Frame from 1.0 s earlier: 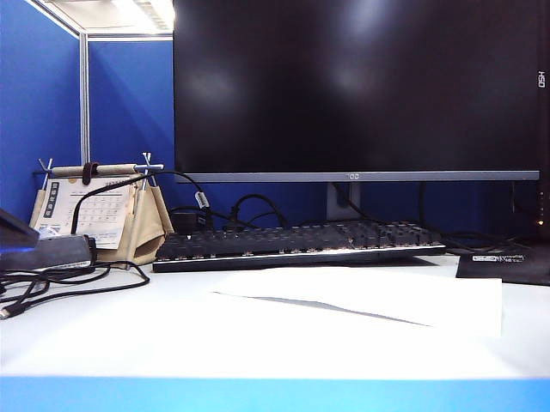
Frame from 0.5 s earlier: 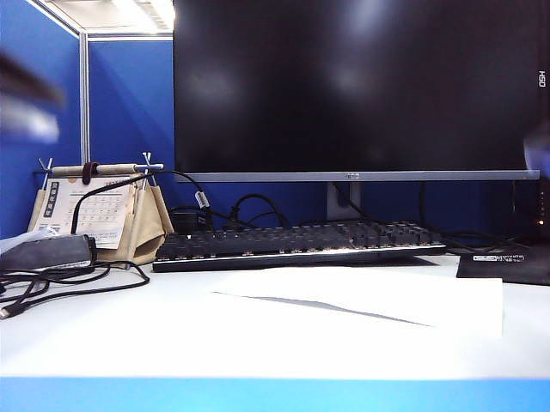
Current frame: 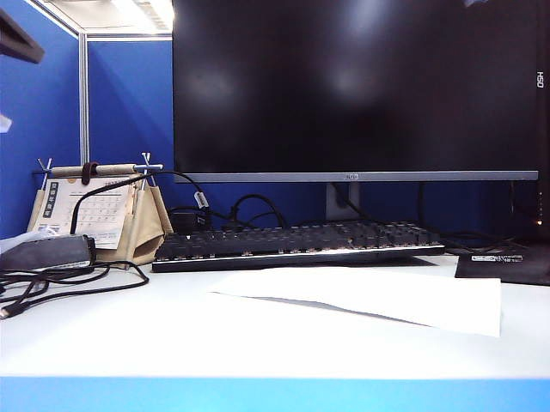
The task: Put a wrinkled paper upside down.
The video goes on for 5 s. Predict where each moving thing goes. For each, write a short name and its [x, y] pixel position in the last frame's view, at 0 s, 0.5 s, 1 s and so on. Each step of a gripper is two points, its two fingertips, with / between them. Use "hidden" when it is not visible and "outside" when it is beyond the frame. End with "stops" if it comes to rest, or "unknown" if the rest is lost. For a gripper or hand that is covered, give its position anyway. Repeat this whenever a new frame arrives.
wrinkled white paper sheet: [372, 294] [372, 294] [372, 294] [372, 294] [375, 292] [383, 286] [403, 277] [414, 263] [343, 205] [291, 128] [275, 47]
left gripper: [42, 56]/[10, 124] [41, 54]/[12, 123] [40, 54]/[12, 123] [40, 55]/[12, 122] [43, 46]/[15, 114] [51, 22]/[24, 94] [55, 9]/[28, 83] [55, 10]/[28, 83] [55, 11]/[28, 83] [56, 11]/[28, 80] [56, 7]/[30, 77]
right gripper: [440, 0]/[467, 4] [348, 110]/[381, 96] [291, 246]/[329, 207] [265, 288]/[306, 239] [268, 317]/[301, 263] [303, 305]/[332, 257] [348, 295]/[365, 260] [370, 280]/[376, 266] [314, 186]/[320, 177] [272, 55]/[278, 51] outside

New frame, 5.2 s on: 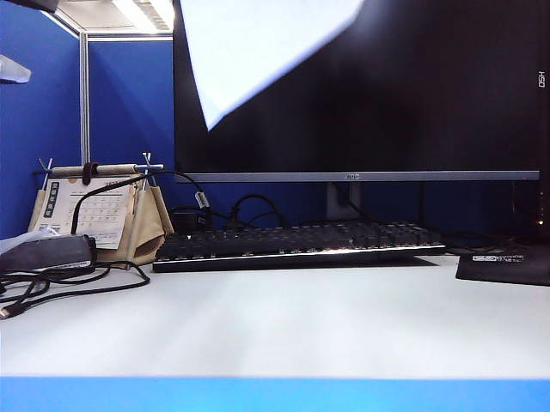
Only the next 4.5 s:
wrinkled white paper sheet: [268, 13] [302, 90] [367, 204] [399, 298] [297, 334] [211, 341] stops
left gripper: [57, 5]/[30, 76] [60, 2]/[34, 68] [63, 0]/[37, 63] [64, 0]/[39, 60] [66, 0]/[40, 59] [68, 0]/[44, 34] [36, 53]/[19, 95] outside outside outside
right gripper: outside [354, 17]/[361, 20] [378, 100]/[385, 101] [403, 216]/[423, 219] [408, 232]/[443, 248] [442, 147]/[467, 165] outside outside outside outside

